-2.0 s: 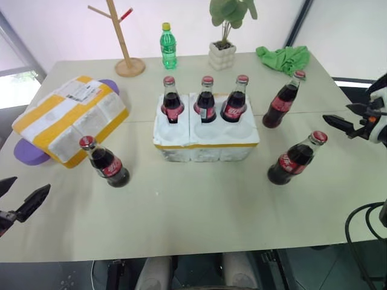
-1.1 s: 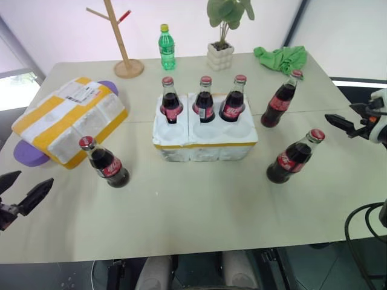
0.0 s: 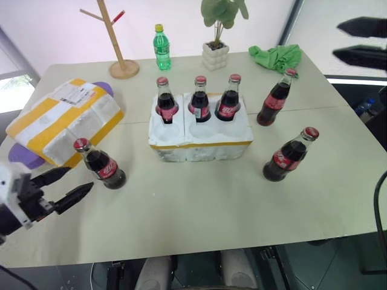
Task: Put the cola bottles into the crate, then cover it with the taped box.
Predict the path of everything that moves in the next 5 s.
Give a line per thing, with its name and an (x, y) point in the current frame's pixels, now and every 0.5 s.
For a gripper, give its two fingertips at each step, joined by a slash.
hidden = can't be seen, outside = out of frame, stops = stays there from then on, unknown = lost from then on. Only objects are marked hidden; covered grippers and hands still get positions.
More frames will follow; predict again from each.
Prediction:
glass cola bottle: (105, 164) (105, 164) (105, 164) (102, 162) (104, 77) (158, 92) (162, 103) (166, 114) (169, 123) stops
left gripper: (71, 167)/(94, 182) (88, 161)/(109, 178) (104, 154)/(126, 168) (108, 154)/(125, 165) (123, 84)/(141, 97) (169, 97)/(181, 108) (162, 95)/(173, 111) (154, 94)/(166, 115) (142, 82)/(152, 110) (176, 99)/(182, 128) (190, 106)/(194, 135)
right gripper: (337, 26)/(332, 52) (284, 64)/(299, 101) (268, 85)/(287, 123) (267, 89)/(284, 124) (268, 97)/(281, 132) (270, 99)/(281, 134) (270, 97)/(280, 132) (271, 96)/(280, 130) (276, 92)/(282, 126) (331, 94)/(328, 118) (342, 142)/(330, 157)

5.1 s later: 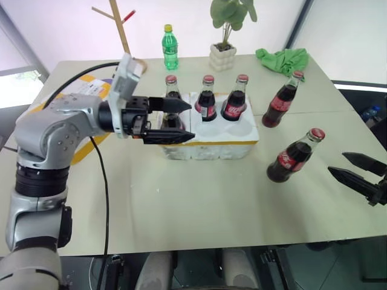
glass cola bottle: (294, 158) (295, 157) (296, 154) (296, 151) (294, 132) (269, 69) (214, 101) (204, 114) (205, 119) stops
left gripper: (192, 107)/(195, 135) (196, 109)/(200, 138) (197, 109)/(201, 139) (192, 112)/(195, 142) (179, 117)/(185, 145) (157, 117)/(167, 145) (161, 116)/(172, 145) (160, 116)/(172, 145) (163, 114)/(175, 143) (167, 109)/(177, 137) (171, 108)/(181, 137)
right gripper: (342, 153)/(328, 167) (310, 155)/(295, 169) (299, 151)/(283, 163) (295, 147)/(278, 159) (289, 131)/(272, 141) (259, 79)/(241, 89) (210, 104)/(198, 117) (204, 108)/(191, 127) (227, 98)/(212, 118) (287, 94)/(272, 109) (296, 100)/(276, 109)

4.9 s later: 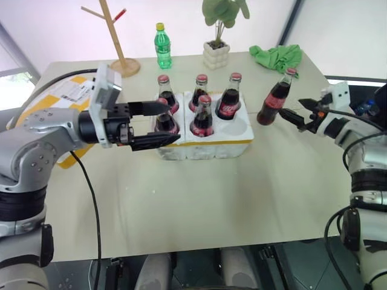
glass cola bottle: (280, 101) (276, 99) (271, 97) (270, 97) (269, 98) (279, 66) (272, 82) (250, 92) (236, 104) (233, 112) (235, 120)
left gripper: (171, 108)/(181, 136) (172, 111)/(182, 139) (175, 112)/(184, 141) (172, 112)/(181, 141) (165, 111)/(176, 140) (164, 106)/(175, 136) (166, 107)/(176, 136) (167, 107)/(178, 136) (167, 106)/(178, 135) (167, 108)/(178, 137) (156, 115)/(168, 143)
right gripper: (298, 100)/(278, 110) (286, 98)/(267, 105) (275, 95)/(257, 100) (275, 94)/(259, 98) (276, 95)/(259, 101) (281, 63)/(266, 72) (273, 80)/(259, 94) (253, 89)/(239, 105) (237, 100)/(225, 116) (232, 106)/(222, 123) (236, 106)/(227, 127)

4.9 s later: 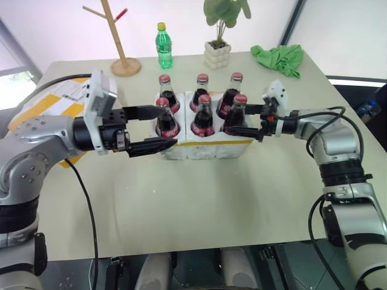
white foam box with yellow tape: (69, 121) (69, 121) (69, 121) (69, 121) (69, 121) (69, 119) (64, 112) (80, 93) (144, 87) (207, 80) (203, 92)
left gripper: (167, 111)/(178, 141) (113, 129)/(127, 154) (59, 146)/(75, 166) (30, 152)/(47, 170) (36, 149)/(51, 164) (37, 146)/(44, 154) (29, 137)/(33, 143) (35, 111)/(39, 117) (85, 90)/(88, 96) (136, 68)/(138, 74) (137, 86)/(139, 93)
right gripper: (233, 108)/(224, 129) (244, 96)/(239, 121) (255, 83)/(255, 113) (258, 76)/(261, 108) (258, 74)/(260, 105) (258, 83)/(260, 113) (259, 86)/(261, 116) (270, 90)/(269, 118) (282, 101)/(278, 124) (295, 112)/(287, 130) (297, 115)/(291, 133)

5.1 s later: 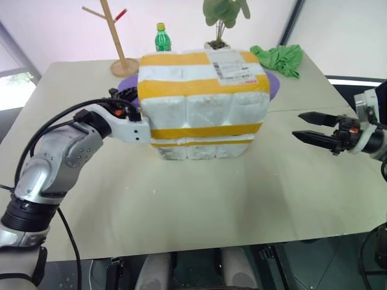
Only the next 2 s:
white foam box with yellow tape: (203, 94) (200, 100) (199, 101) (204, 100) (205, 100)
left gripper: (138, 90)/(140, 97) (135, 97)/(138, 104) (137, 97)/(140, 108) (141, 106)/(146, 134) (80, 127)/(107, 152)
right gripper: (298, 115)/(292, 133) (293, 119)/(288, 136) (287, 115)/(282, 133) (286, 115)/(280, 132) (284, 111)/(279, 127)

